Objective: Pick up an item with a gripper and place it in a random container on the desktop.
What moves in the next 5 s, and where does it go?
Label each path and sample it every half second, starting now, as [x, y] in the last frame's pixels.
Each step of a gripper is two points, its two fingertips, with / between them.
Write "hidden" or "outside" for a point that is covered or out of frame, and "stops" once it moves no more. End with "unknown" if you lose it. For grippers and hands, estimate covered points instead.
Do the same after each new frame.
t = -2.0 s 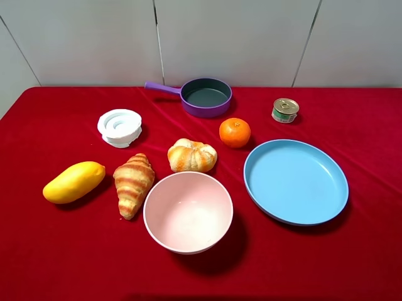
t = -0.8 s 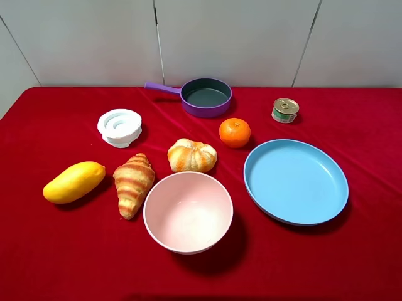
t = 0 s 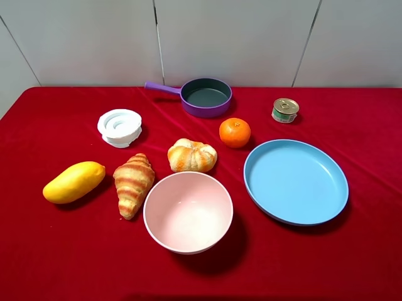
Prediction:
black robot gripper: outside outside outside outside outside [22, 139]/[23, 134] [78, 135]/[79, 131] [112, 153]/[114, 150] [138, 165]/[138, 162] [148, 174]/[142, 168] [146, 178]/[132, 168]

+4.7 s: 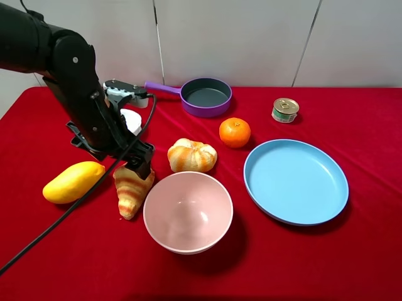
striped croissant: [134, 185] [134, 185] [134, 185] [134, 185] [134, 186] [134, 187] [132, 188] [135, 175] [140, 151] [147, 124] [157, 106]
black robot gripper: [146, 177]/[137, 169] [146, 179]/[127, 168] [146, 182]/[121, 168] [148, 187]/[118, 171] [147, 189]/[120, 174] [146, 189]/[122, 175] [145, 189]/[120, 175] [149, 177]/[124, 164] [153, 154]/[129, 141] [160, 128]/[135, 115] [169, 109]/[146, 97]

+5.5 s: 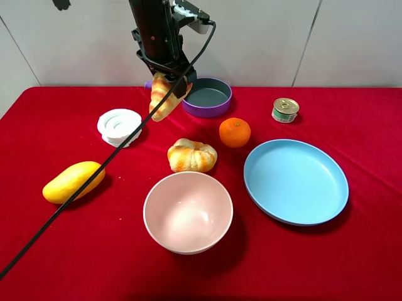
striped croissant: [169, 91] [171, 80] [183, 76] [194, 73] [203, 65] [205, 73] [205, 76] [205, 77] [205, 77] [205, 81] [207, 87]
black robot gripper: [180, 95]/[160, 83] [181, 85]/[162, 74] [192, 84]/[174, 72] [203, 82]/[187, 70] [211, 80]/[195, 66] [211, 88]/[197, 73] [211, 91]/[197, 76] [211, 92]/[197, 77] [211, 93]/[196, 76] [212, 94]/[195, 75] [212, 94]/[193, 74]

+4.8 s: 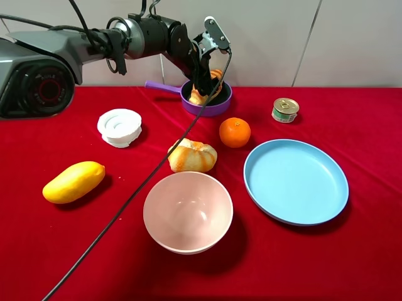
black robot gripper: [212, 95]/[193, 75] [210, 92]/[193, 74] [208, 89]/[193, 72] [204, 78]/[198, 71] [185, 70]/[183, 66] [138, 83]/[138, 79] [68, 116]/[69, 112] [36, 144]/[38, 139] outside outside outside

